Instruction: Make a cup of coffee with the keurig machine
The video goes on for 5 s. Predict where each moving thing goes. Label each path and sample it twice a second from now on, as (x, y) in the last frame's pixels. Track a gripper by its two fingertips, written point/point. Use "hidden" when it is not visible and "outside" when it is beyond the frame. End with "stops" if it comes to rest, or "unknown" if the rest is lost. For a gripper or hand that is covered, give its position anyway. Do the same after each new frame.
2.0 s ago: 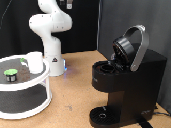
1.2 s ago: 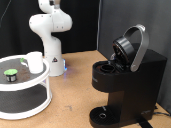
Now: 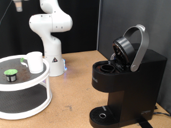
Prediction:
robot gripper: (20, 11)/(18, 7) (10, 12)/(9, 8) (8, 28)/(7, 23) (8, 40)/(7, 34) (9, 48)/(9, 41) (10, 56)/(10, 49) (11, 65)/(10, 57) (12, 73)/(11, 65) (14, 76)/(12, 68) (13, 76)/(12, 71) (12, 74)/(11, 71)

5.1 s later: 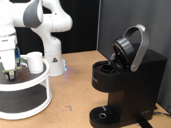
coffee pod with green top: (10, 74) (8, 60) (17, 55) (25, 47) (37, 41) (47, 38) (61, 29) (81, 27) (96, 27) (99, 37) (101, 46)
robot gripper: (12, 74)/(10, 70) (9, 59)/(9, 56) (18, 54)/(17, 51) (25, 45)/(26, 42) (39, 39)/(38, 36) (49, 36)/(48, 34) (63, 27)/(61, 25) (84, 25)/(79, 24) (101, 25)/(94, 24) (103, 35)/(96, 34) (106, 46)/(99, 43)

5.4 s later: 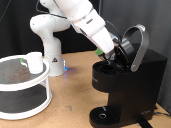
coffee pod with green top: (103, 54) (106, 58) (107, 62) (106, 64) (106, 66) (108, 69) stops
robot gripper: (108, 54)/(101, 51) (110, 61)/(104, 55) (111, 66)/(106, 59) (111, 68)/(105, 62) (111, 69)/(105, 62) (115, 68)/(104, 58) (113, 58)/(100, 50) (111, 45)/(97, 38) (113, 29)/(99, 25) (117, 12)/(104, 10) (135, 2)/(119, 1)

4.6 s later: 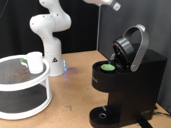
black Keurig lid with silver handle: (130, 49) (130, 49) (130, 49) (130, 49) (130, 49) (130, 49) (126, 51) (120, 54) (116, 57) (116, 60) (115, 63)
robot gripper: (118, 9)/(105, 7) (139, 3)/(122, 1) (157, 6)/(139, 3) (166, 16)/(149, 12) (158, 21)/(148, 19) (150, 27)/(147, 25) (137, 31)/(133, 30) (122, 37)/(119, 35) (111, 44)/(108, 42) (106, 53)/(103, 51) (101, 62)/(98, 60)

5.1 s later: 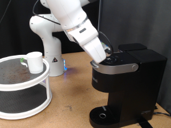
robot gripper: (100, 64)/(97, 62) (99, 57)/(95, 52) (93, 53)/(88, 48) (86, 48)/(82, 44) (74, 40)/(71, 36) (64, 35)/(63, 32) (55, 35)/(55, 31) (45, 34)/(45, 30) (33, 33)/(34, 29) (24, 32)/(25, 30) (21, 38)/(22, 35)

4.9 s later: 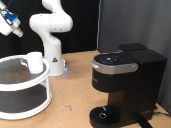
white mug: (34, 62) (34, 62) (34, 62) (34, 62) (34, 62) (34, 62) (34, 62) (34, 62) (34, 56) (36, 51) (44, 57)
robot gripper: (21, 36)/(22, 33) (22, 47)/(25, 43) (23, 54)/(27, 49) (23, 58)/(28, 52) (21, 60)/(28, 53) (20, 61)/(27, 55) (21, 61)/(26, 56) (23, 61)/(25, 58) (25, 55)/(26, 53) (26, 50)/(28, 47) (33, 55)/(35, 53)

